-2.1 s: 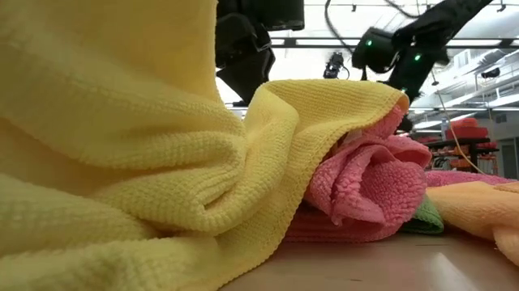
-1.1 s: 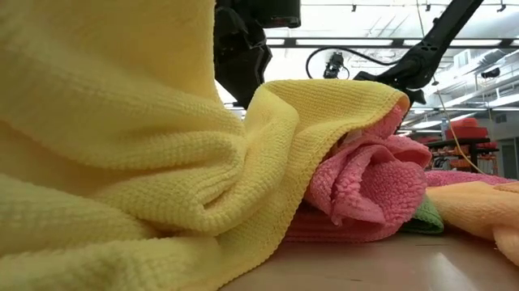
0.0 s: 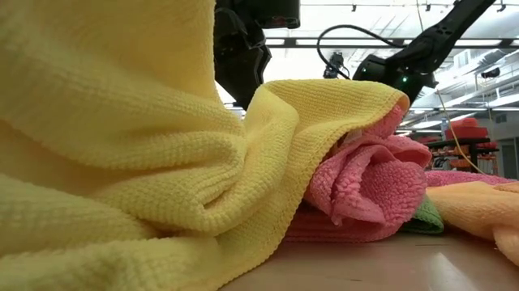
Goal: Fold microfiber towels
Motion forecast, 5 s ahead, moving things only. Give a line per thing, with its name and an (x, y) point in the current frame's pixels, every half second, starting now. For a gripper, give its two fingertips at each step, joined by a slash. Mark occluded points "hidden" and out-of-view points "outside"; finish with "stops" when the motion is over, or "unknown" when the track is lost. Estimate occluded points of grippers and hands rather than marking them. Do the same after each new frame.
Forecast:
robot's left gripper: (267, 121)/(265, 122) (267, 121)/(265, 122) (267, 121)/(265, 122) (267, 120)/(265, 121) (266, 119)/(264, 121) (267, 119)/(264, 121) (267, 119)/(264, 120) (266, 119)/(264, 120) (266, 119)/(264, 120) (262, 118)/(260, 119) (247, 109)/(243, 109)
robot's right gripper: (359, 164)/(359, 164) (367, 170)/(368, 170) (384, 180)/(386, 178) (390, 168)/(393, 166) (363, 170)/(356, 164) (371, 186)/(363, 172) (367, 191)/(358, 174) (364, 191)/(360, 176) (361, 187)/(360, 186) (364, 173)/(364, 173) (362, 139)/(361, 139)

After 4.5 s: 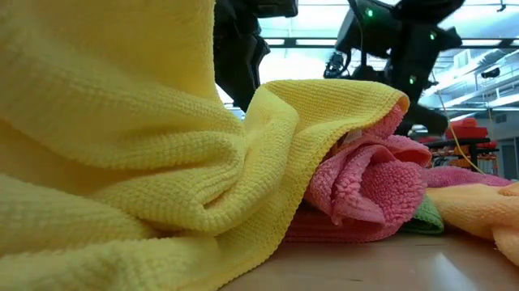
pink microfiber towel: (361, 179) (360, 179) (359, 179) (361, 179) (367, 179) (372, 180) (372, 180) (370, 179) (367, 179) stops
robot's left gripper: (262, 118)/(260, 119) (247, 109)/(243, 109) (273, 171)/(270, 174) (289, 183)/(286, 188) (295, 182)/(293, 185) (303, 178)/(301, 182) (296, 181)/(294, 185) (293, 182)/(291, 186) (292, 183)/(290, 186) (290, 183)/(288, 186) (288, 184)/(287, 187)
robot's right gripper: (364, 173)/(364, 173) (362, 139)/(361, 139) (362, 130)/(362, 131) (364, 165)/(364, 166) (354, 169)/(354, 169) (352, 158)/(352, 159) (322, 142)/(319, 143) (325, 153)/(326, 152) (326, 196)/(329, 193) (319, 149)/(320, 150) (345, 189)/(345, 187)

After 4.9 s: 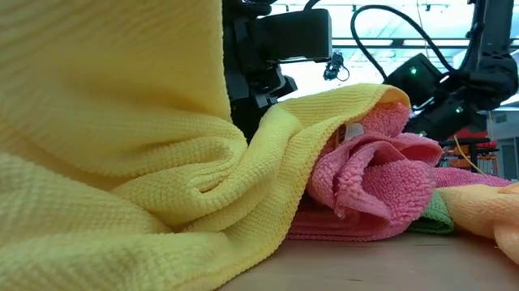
robot's right gripper: (347, 190)/(347, 188) (359, 164)/(358, 164) (397, 177)/(396, 176) (385, 163)/(385, 163) (401, 174)/(401, 174) (367, 138)/(368, 138) (343, 184)/(344, 180) (319, 161)/(318, 160) (324, 187)/(324, 187) (328, 161)/(328, 163) (339, 194)/(336, 197)

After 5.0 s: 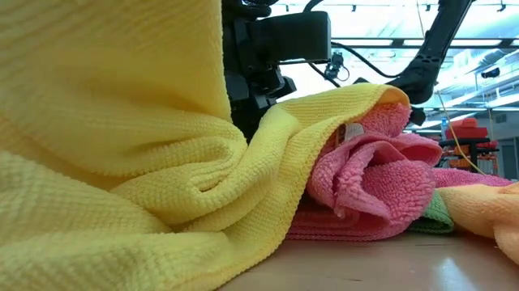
orange microfiber towel: hidden hidden hidden hidden (369, 61) (392, 44) (398, 44) (399, 45) (377, 56) (344, 79) (324, 100)
robot's left gripper: (286, 185)/(285, 187) (286, 185)/(285, 187) (286, 185)/(284, 187) (296, 165)/(294, 167) (317, 71)/(314, 79) (341, 25)/(329, 55) (354, 8)/(340, 40) outside/(358, 23) (294, 19)/(291, 27) (253, 55)/(248, 60) (226, 104)/(221, 110)
robot's right gripper: (339, 194)/(336, 197) (340, 195)/(340, 195) (336, 127)/(336, 127) (335, 102)/(335, 102) (350, 36)/(349, 40) (374, 26)/(372, 31) (377, 25)/(375, 29) (377, 28)/(374, 33) (352, 37)/(351, 41) (322, 72)/(321, 75) (313, 91)/(312, 94)

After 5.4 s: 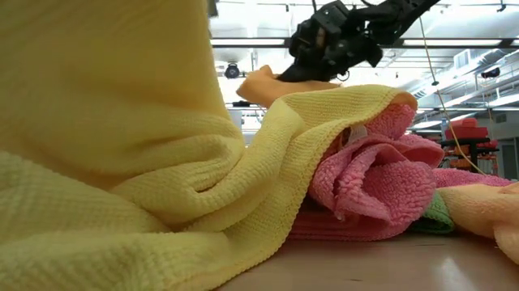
orange microfiber towel: (289, 97) (254, 99) (246, 84) (245, 67) (251, 51) (254, 43) (255, 44) (240, 59) (211, 90) hidden hidden
robot's left gripper: (208, 106)/(204, 110) (198, 89)/(196, 92) (208, 39)/(214, 33) (213, 16)/(218, 2) (213, 26)/(213, 4) (232, 28)/(234, 12) (233, 32)/(237, 23) (229, 34)/(229, 33) (202, 78)/(202, 77) (179, 77)/(179, 77) (174, 107)/(174, 107)
robot's right gripper: (274, 81)/(274, 84) (245, 79)/(246, 82) (230, 60)/(230, 62) (231, 54)/(232, 53) (240, 22)/(241, 22) (245, 18)/(246, 19) (245, 24)/(247, 24) (245, 29)/(247, 30) (304, 67)/(307, 71) (319, 82)/(321, 85) (320, 84)/(321, 85)

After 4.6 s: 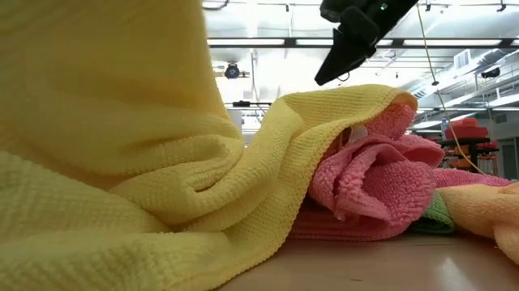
robot's left gripper: (178, 81)/(178, 81) (173, 110)/(173, 111) (172, 116)/(172, 116) (181, 112)/(182, 112) (184, 104)/(185, 104) (181, 93)/(182, 93) (177, 80)/(178, 80) (178, 75)/(179, 76) (182, 96)/(183, 97) (186, 107)/(187, 107) (178, 126)/(179, 126)
robot's right gripper: (317, 80)/(319, 83) (321, 86)/(323, 87) (325, 88)/(326, 90) (324, 88)/(326, 89) (324, 88)/(325, 89) (323, 87)/(325, 89) (323, 87)/(325, 89) (323, 87)/(325, 89) (333, 114)/(334, 112) stops

